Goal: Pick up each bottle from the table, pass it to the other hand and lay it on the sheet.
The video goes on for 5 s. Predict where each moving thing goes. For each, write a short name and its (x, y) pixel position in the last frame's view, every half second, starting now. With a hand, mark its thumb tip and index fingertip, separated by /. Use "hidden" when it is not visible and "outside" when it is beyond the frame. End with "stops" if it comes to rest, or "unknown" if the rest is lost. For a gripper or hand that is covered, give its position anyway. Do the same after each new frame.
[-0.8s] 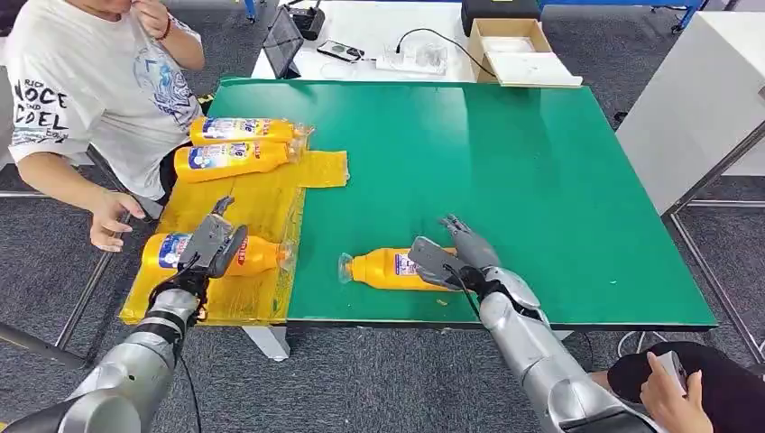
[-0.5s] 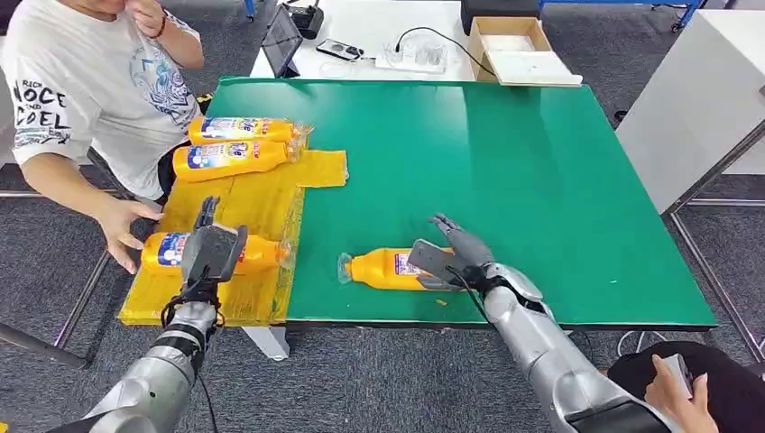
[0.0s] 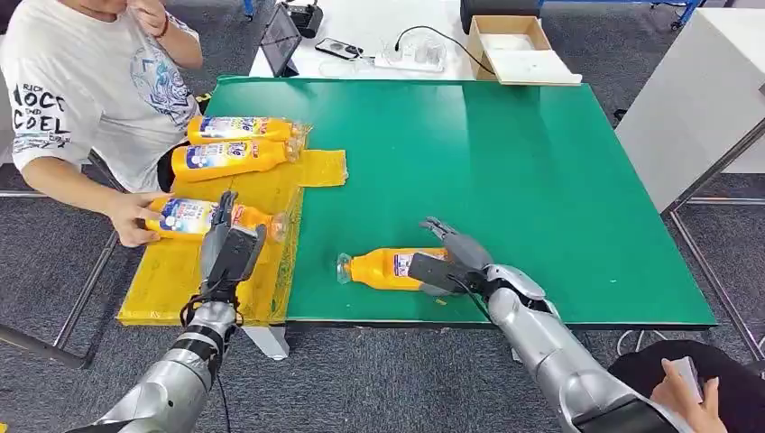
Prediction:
orange detergent bottle: (403, 268) (406, 258) (414, 259) (416, 256) (411, 250) (425, 227) (446, 201) (427, 217) (408, 233) (357, 254) (322, 269)
orange detergent bottle: (213, 220) (208, 194) (208, 192) (206, 192) stops
left robot hand: (262, 227)/(233, 193) (262, 222)/(228, 185) (262, 218)/(227, 178) (277, 221)/(233, 175) (301, 234)/(244, 181) (307, 247)/(253, 195) (315, 260)/(275, 211) (320, 269)/(298, 219) (325, 278)/(321, 228) (338, 280)/(333, 224) (341, 281)/(334, 224)
right robot hand: (427, 288)/(423, 222) (440, 295)/(432, 230) (457, 293)/(454, 240) (465, 290)/(466, 246) (456, 290)/(463, 250) (456, 287)/(478, 242) (461, 280)/(495, 227) (442, 294)/(476, 240) (422, 307)/(458, 254) (397, 327)/(411, 268) (378, 339)/(379, 277)
human hand (person in white shirt) on the left: (166, 195)/(163, 216) (166, 169)/(160, 195) (171, 155)/(170, 173) (172, 149)/(173, 162) stops
human hand (person in white shirt) on the right: (135, 8)/(129, 0) (137, 11)/(128, 1) (143, 10)/(133, 1) (142, 10)/(130, 1) (137, 10)/(124, 1) (140, 10)/(132, 1) (146, 10)/(140, 3) (157, 10)/(157, 8) (168, 11)/(173, 13) (178, 11)/(186, 18) (183, 13)/(192, 20)
human hand holding a controller: (715, 379)/(663, 360) (739, 390)/(686, 371) (749, 390)/(708, 372) (756, 389)/(716, 371) (757, 394)/(709, 373) (758, 402)/(709, 380) outside outside outside outside outside

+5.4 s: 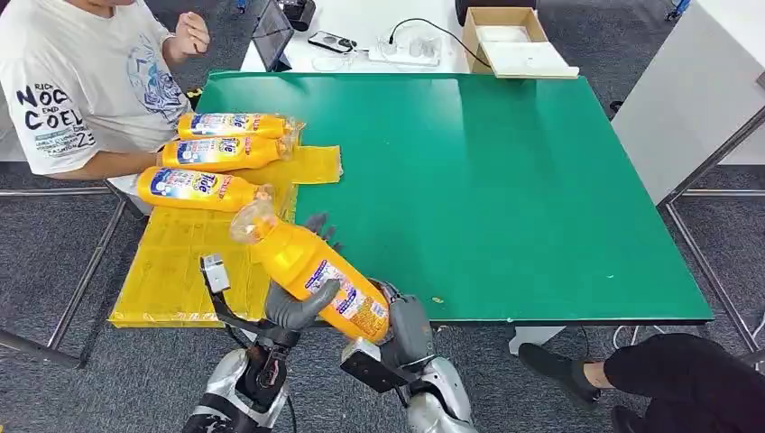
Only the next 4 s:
orange detergent bottle: (316, 275) (313, 275) (308, 256) (246, 197) (215, 205) (196, 233) (206, 252) (216, 258) (221, 257)
left robot hand: (336, 283)/(333, 230) (331, 280)/(331, 242) (331, 261)/(323, 224) (275, 205)/(227, 178) (245, 213)/(207, 184) (226, 239)/(212, 204) (233, 259)/(228, 226) (253, 269)/(245, 228) (275, 273)/(261, 217)
right robot hand: (369, 342)/(371, 282) (366, 342)/(369, 286) (361, 337)/(370, 277) (382, 308)/(404, 237) (416, 296)/(446, 217) (453, 290)/(488, 204) (446, 286)/(474, 204) (435, 282)/(457, 207) (428, 278)/(448, 209)
human hand (person in white shirt) on the left: (167, 150)/(169, 161) (167, 150)/(169, 161) (167, 150)/(169, 161) (167, 150)/(169, 161) (167, 150)/(169, 161) (167, 150)/(169, 161) (171, 151)/(173, 163) (177, 153)/(178, 165) (182, 156)/(183, 166)
human hand (person in white shirt) on the right: (184, 16)/(192, 20) (157, 6)/(153, 0) (147, 7)/(143, 0) (147, 8)/(143, 0) (149, 7)/(148, 0) (152, 5)/(154, 0) (199, 30)/(203, 35) (230, 53)/(235, 62) (243, 72)/(248, 77)
human hand holding a controller: outside outside (763, 398)/(747, 390) (727, 396)/(688, 379) (689, 393)/(650, 376) (652, 388)/(621, 375) (651, 388)/(615, 374) (675, 392)/(630, 377) (707, 399)/(656, 382)

